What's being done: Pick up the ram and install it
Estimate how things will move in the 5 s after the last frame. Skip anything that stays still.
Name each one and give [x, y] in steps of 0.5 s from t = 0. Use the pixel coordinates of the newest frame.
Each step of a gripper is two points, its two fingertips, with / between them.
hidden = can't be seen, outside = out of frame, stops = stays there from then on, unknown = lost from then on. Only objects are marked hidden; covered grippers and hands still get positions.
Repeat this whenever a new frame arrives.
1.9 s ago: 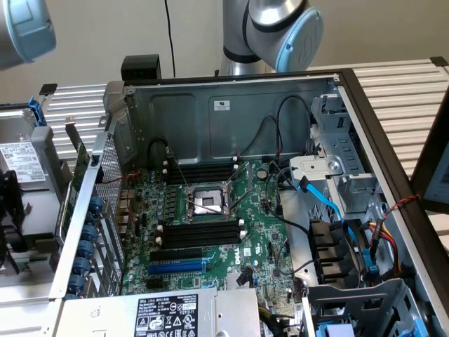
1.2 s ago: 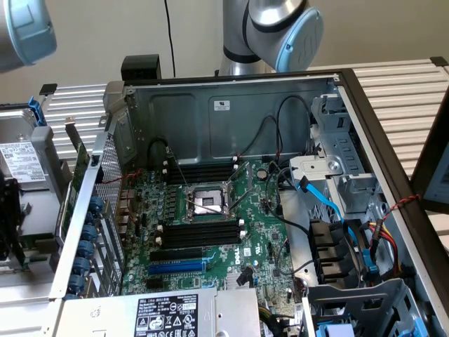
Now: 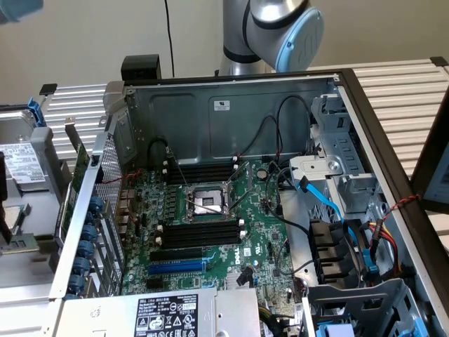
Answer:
green RAM stick: [0, 245] [0, 235] [0, 225] [0, 214] [0, 202] [0, 188] [0, 175] [0, 167] [4, 161] [14, 156] [30, 154]
black robot gripper: [8, 244]/[10, 239] outside outside outside outside outside [0, 170]/[2, 166] [5, 166]/[7, 162] [13, 160]/[15, 156] [24, 155]/[26, 151] [41, 153]/[43, 149]

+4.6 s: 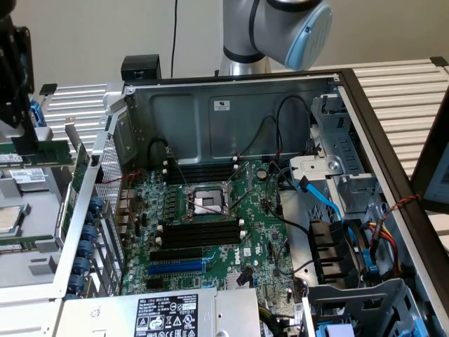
green RAM stick: [15, 155] [33, 153] [51, 151] [69, 149] [86, 147] [105, 146] [124, 144] [142, 141] [154, 134] [165, 127] [174, 121]
black robot gripper: [26, 154]/[28, 150] [45, 152]/[47, 148] [63, 150]/[65, 146] [82, 148]/[84, 144] [100, 146]/[102, 142] [119, 145]/[121, 141] [139, 144]/[140, 139] [157, 141]/[158, 137] [169, 134]/[170, 130] [180, 127]/[181, 123] [188, 120]/[189, 117]

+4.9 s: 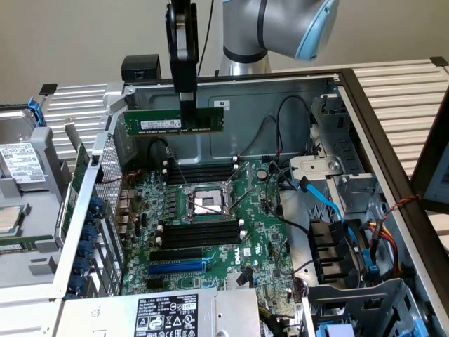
green RAM stick: [174, 121] [175, 120] [177, 119] [178, 118] [180, 117] [181, 117] [182, 117] [182, 116] [182, 116] [182, 116] [183, 120]
black robot gripper: [188, 121]/[189, 117] [189, 120]/[190, 116] [191, 118]/[192, 115] [192, 117]/[193, 114] [194, 116]/[194, 113] [195, 116]/[196, 112] [196, 116]/[196, 112] [196, 116]/[196, 112] [196, 115]/[196, 112] [196, 116]/[196, 113] [197, 120]/[197, 116]

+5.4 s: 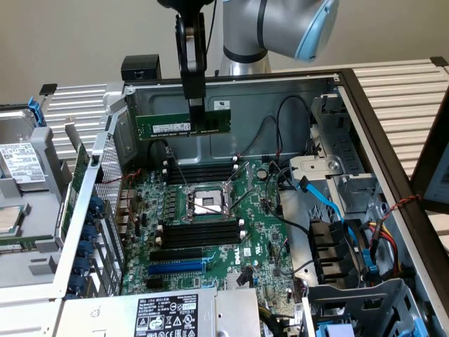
green RAM stick: [184, 124] [185, 128] [186, 134] [189, 143] [192, 152] [192, 156] [193, 160] [194, 164] [194, 169] [195, 175] [196, 181]
black robot gripper: [197, 124]/[198, 121] [198, 128]/[199, 124] [199, 134]/[200, 130] [202, 143]/[202, 139] [204, 152]/[205, 149] [205, 156]/[205, 153] [205, 160]/[206, 156] [205, 164]/[206, 160] [206, 169]/[207, 166] [208, 175]/[208, 171] [209, 181]/[209, 177]

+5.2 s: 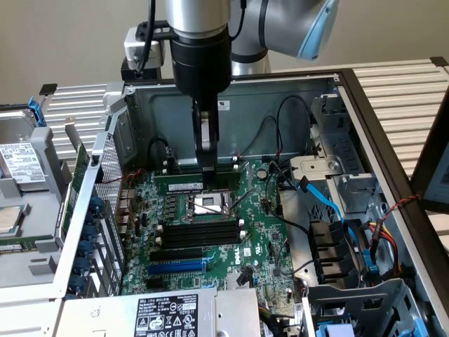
green RAM stick: [196, 183] [198, 185] [199, 185] [199, 185] [199, 187] [199, 189] [200, 191] [200, 192] [201, 194] [201, 198] [201, 201]
black robot gripper: [209, 183]/[209, 180] [211, 185]/[211, 181] [211, 185]/[211, 182] [211, 185]/[211, 182] [211, 187]/[211, 183] [211, 189]/[211, 185] [211, 191]/[211, 188] [211, 192]/[211, 189] [212, 194]/[212, 190] [212, 198]/[212, 194] [212, 201]/[212, 198]

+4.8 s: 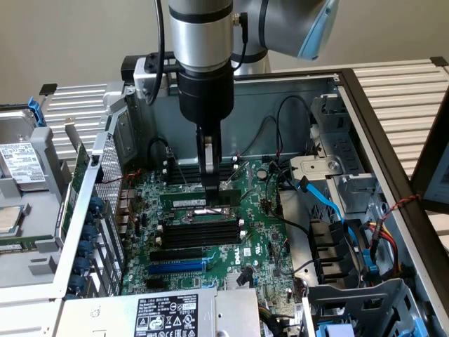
green RAM stick: [201, 200] [201, 203] [201, 205] [201, 207] [201, 210] [201, 212] [201, 214] [201, 216] [201, 218] stops
black robot gripper: [212, 200]/[212, 197] [212, 203]/[212, 199] [213, 205]/[213, 201] [213, 207]/[213, 204] [213, 210]/[213, 206] [213, 212]/[213, 208] [212, 214]/[212, 210] [212, 216]/[212, 212] [212, 218]/[212, 214] stops

